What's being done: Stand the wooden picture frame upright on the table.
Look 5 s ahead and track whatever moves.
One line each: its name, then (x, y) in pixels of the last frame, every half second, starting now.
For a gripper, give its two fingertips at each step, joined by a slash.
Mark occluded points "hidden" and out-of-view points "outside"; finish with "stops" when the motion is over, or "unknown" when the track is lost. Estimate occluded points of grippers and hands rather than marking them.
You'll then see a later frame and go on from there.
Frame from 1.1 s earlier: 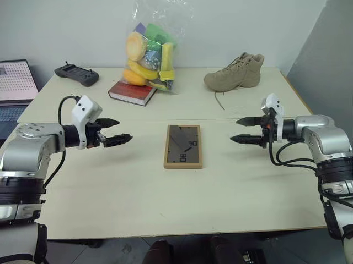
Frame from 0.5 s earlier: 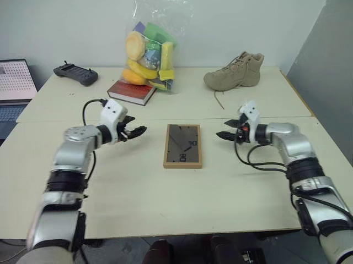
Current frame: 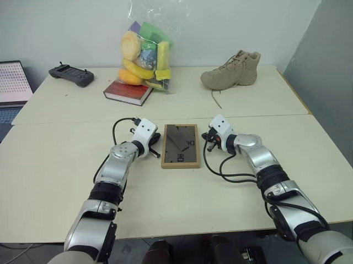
wooden picture frame: (183, 146) (185, 157) (188, 168) (188, 168) (183, 171) (173, 177) (168, 155) (164, 125) (167, 125) (169, 131) (178, 139)
left gripper: (161, 135)/(156, 133) (163, 152)/(160, 150) (163, 172)/(161, 170) (157, 186)/(154, 187) (169, 185)/(166, 188) (179, 189)/(175, 193) (172, 171)/(169, 174) (165, 145)/(163, 148) (168, 145)/(165, 148) (169, 151)/(166, 153) (173, 160)/(170, 161)
right gripper: (201, 136)/(204, 134) (203, 148)/(205, 147) (209, 159)/(211, 158) (215, 158)/(217, 157) (200, 161)/(202, 160) (191, 161)/(193, 160) (205, 135)/(207, 134) (174, 121)/(184, 103) (157, 133)/(163, 103) (189, 141)/(194, 115) (199, 124)/(200, 100)

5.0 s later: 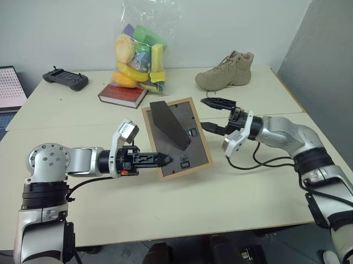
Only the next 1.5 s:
wooden picture frame: (178, 139) (181, 151) (183, 133) (181, 122)
left gripper: (173, 160)/(170, 161) (175, 171)/(172, 172) (167, 157)/(162, 157) (158, 145)/(142, 138)
right gripper: (199, 124)/(200, 100) (188, 134)/(185, 123) (193, 124)/(191, 115) (188, 133)/(189, 126)

